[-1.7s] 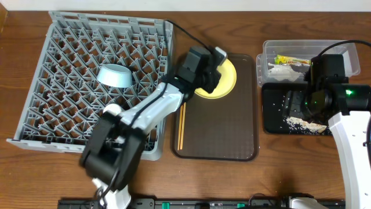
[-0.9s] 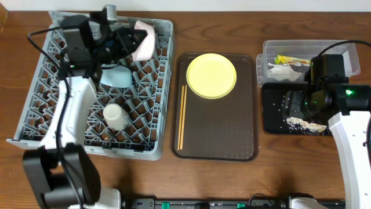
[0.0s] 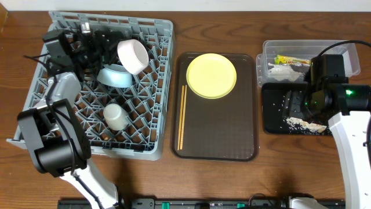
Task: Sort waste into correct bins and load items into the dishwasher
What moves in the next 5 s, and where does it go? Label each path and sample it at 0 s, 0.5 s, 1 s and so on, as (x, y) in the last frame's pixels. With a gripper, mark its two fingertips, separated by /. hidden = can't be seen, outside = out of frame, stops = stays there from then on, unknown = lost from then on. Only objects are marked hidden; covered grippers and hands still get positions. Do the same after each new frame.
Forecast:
wooden chopstick: (184, 117) (184, 117) (184, 117) (184, 117) (184, 117) (188, 119) (192, 120) (168, 99) (155, 89) hidden hidden
yellow plate: (212, 76) (212, 76) (212, 76) (212, 76) (212, 76) (212, 76) (215, 76) (220, 75) stops
robot's left gripper: (121, 44)/(122, 34) (112, 40)/(114, 27) (144, 73)/(170, 70) (179, 107)/(203, 108) (183, 119)/(205, 120) (187, 121)/(197, 122) (191, 125)/(192, 125) (168, 94)/(169, 94) (152, 89)/(153, 90) (151, 88)/(161, 90) (186, 106)/(197, 109)

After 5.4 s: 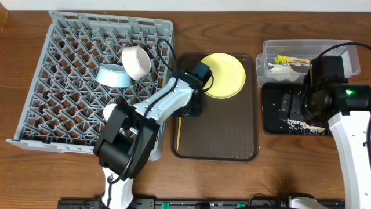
wooden chopstick: (180, 118) (177, 115) (166, 98) (153, 93) (153, 98) stops
yellow plate: (220, 75) (219, 76) (219, 76) (219, 76) (219, 76) (219, 76) (217, 79) (209, 92) (207, 95) (206, 93) (204, 81)
robot's left gripper: (179, 112)/(191, 113) (181, 113)/(185, 113) (180, 104)/(181, 104) (148, 82)/(149, 82) (150, 88)/(160, 89) (188, 63)/(199, 67) (210, 92)/(211, 92) (195, 111)/(196, 112) (208, 98)/(221, 107) (218, 111)/(228, 120) (222, 112)/(222, 112)

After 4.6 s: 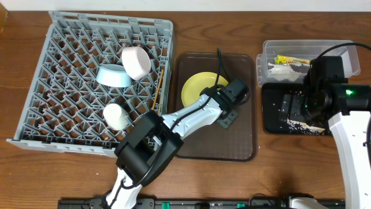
wooden chopstick: (155, 101) (155, 101) (155, 101) (155, 101) (155, 101) (155, 101) (155, 101) (155, 101) (155, 101) (153, 107) (153, 109)
yellow plate: (206, 93) (203, 78) (163, 63) (155, 61) (154, 58) (156, 57) (156, 62) (153, 66) (161, 62) (161, 72) (161, 75)
robot's left gripper: (220, 113)/(225, 117) (224, 105)/(225, 105) (177, 58)/(177, 58) (162, 51)/(163, 51) (163, 48)/(163, 48) (156, 42)/(157, 42) (160, 44)/(160, 44) (164, 50)/(165, 50) (168, 44)/(168, 44) (160, 56)/(164, 52) (116, 67)/(140, 59)
robot's right gripper: (284, 112)/(316, 119) (284, 113)/(316, 120) (284, 113)/(316, 120) (284, 113)/(316, 120) (284, 113)/(316, 120) (284, 113)/(316, 120) (284, 113)/(316, 120) (284, 113)/(316, 120) (284, 113)/(317, 120) (284, 114)/(317, 121) (275, 75)/(306, 79)

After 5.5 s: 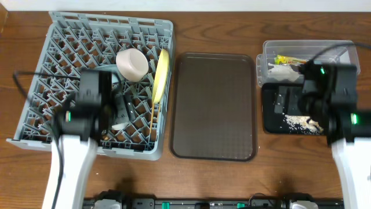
robot's left gripper: (101, 113)/(128, 108) (102, 127)/(134, 127) (102, 127)/(134, 127) (102, 127)/(134, 127) (102, 127)/(134, 127) (102, 127)/(134, 127) (99, 128)/(131, 127) (106, 116)/(135, 116) (109, 118)/(138, 119) stops
robot's right gripper: (274, 95)/(306, 97) (278, 136)/(312, 138) (279, 137)/(313, 140) (279, 114)/(315, 113) (270, 119)/(302, 117) stops

